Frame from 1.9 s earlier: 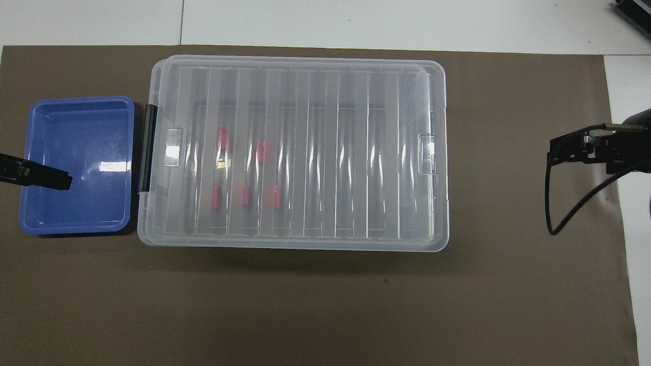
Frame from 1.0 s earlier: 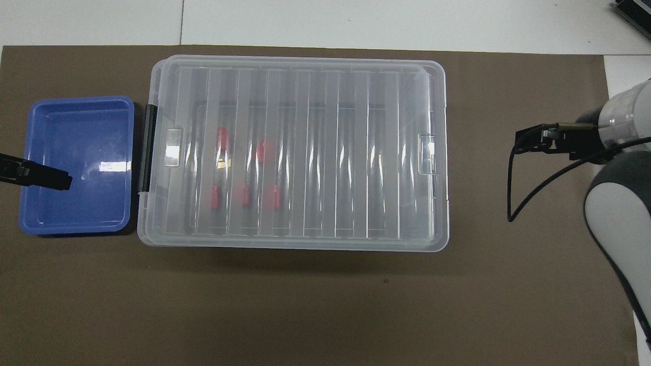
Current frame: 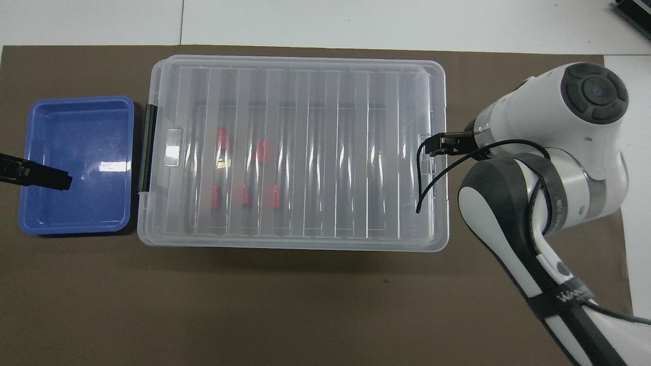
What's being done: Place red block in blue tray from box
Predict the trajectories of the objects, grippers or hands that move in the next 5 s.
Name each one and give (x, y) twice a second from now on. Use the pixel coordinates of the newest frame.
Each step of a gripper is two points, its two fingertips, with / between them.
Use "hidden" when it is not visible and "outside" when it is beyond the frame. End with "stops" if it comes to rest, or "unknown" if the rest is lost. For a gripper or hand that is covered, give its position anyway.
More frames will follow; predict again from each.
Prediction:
clear plastic box lid: (297, 153) (297, 153) (301, 153) (330, 153) (368, 153) (405, 154) stops
robot's left gripper: (64, 181)/(8, 171) (64, 181)/(8, 171) (64, 181)/(8, 171) (64, 181)/(8, 171) (73, 173)/(15, 173) (135, 143)/(81, 160) (210, 140)/(165, 150) (234, 135)/(193, 141) (232, 129)/(196, 136) (236, 132)/(201, 139) (239, 138)/(205, 144)
robot's right gripper: (477, 153)/(435, 151) (473, 158)/(431, 158) (480, 157)/(438, 159) (509, 150)/(469, 158) (542, 148)/(504, 162) (586, 145)/(551, 167) (598, 143)/(563, 167) (611, 155)/(568, 169) (604, 176)/(552, 174) (619, 168)/(563, 162) (613, 172)/(557, 166)

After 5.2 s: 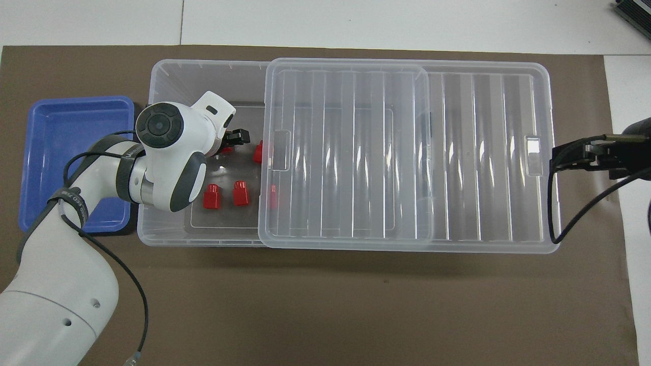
red block: (223, 140) (222, 142) (214, 143) (195, 142) (124, 141) (66, 139) (58, 140) (67, 149) (78, 161) (88, 171) (91, 175)
robot's left gripper: (239, 139)/(206, 145) (230, 141)/(218, 144) (224, 136)/(210, 139) (207, 138)/(192, 142) (136, 142)/(119, 145) (62, 146)/(44, 144) (69, 145)/(53, 142) (66, 156)/(51, 153) (88, 165)/(75, 165) (95, 174)/(82, 175) (99, 177)/(82, 178)
robot's right gripper: (610, 172)/(554, 166) (609, 173)/(553, 167) (609, 173)/(553, 167) (609, 173)/(553, 167) (609, 173)/(553, 167) (609, 173)/(553, 167) (609, 173)/(553, 167) (609, 173)/(553, 167) (609, 173)/(553, 167) (599, 153)/(570, 149) (584, 138)/(584, 138)

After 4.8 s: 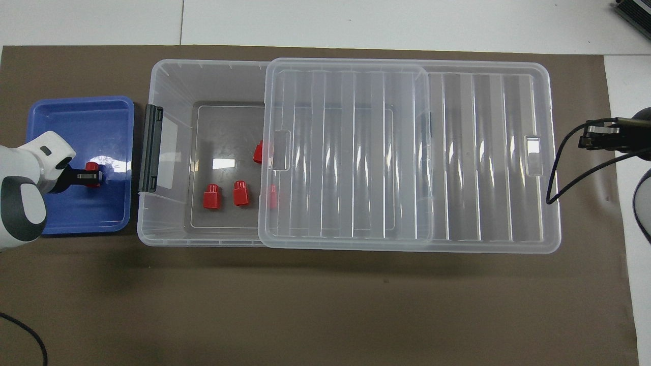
clear plastic box lid: (410, 155) (410, 155) (410, 155) (390, 154) (357, 154) (323, 153) (308, 153) (297, 153) stops
robot's left gripper: (98, 177)/(84, 178) (103, 176)/(74, 177) (81, 158)/(47, 157) (83, 148)/(34, 140) (113, 165)/(62, 149) (109, 168)/(57, 153) (106, 168)/(54, 153) (103, 168)/(50, 153) (104, 168)/(51, 153) (101, 168)/(48, 153) (90, 167)/(37, 154)
robot's right gripper: (590, 143)/(582, 142) (580, 135)/(580, 134) (564, 131)/(563, 131) (540, 129)/(540, 129) (506, 132)/(506, 132) (473, 139)/(473, 139) (460, 142)/(459, 142) (450, 146)/(449, 146) (454, 148)/(453, 148) (509, 157)/(503, 157) (584, 165)/(536, 156)

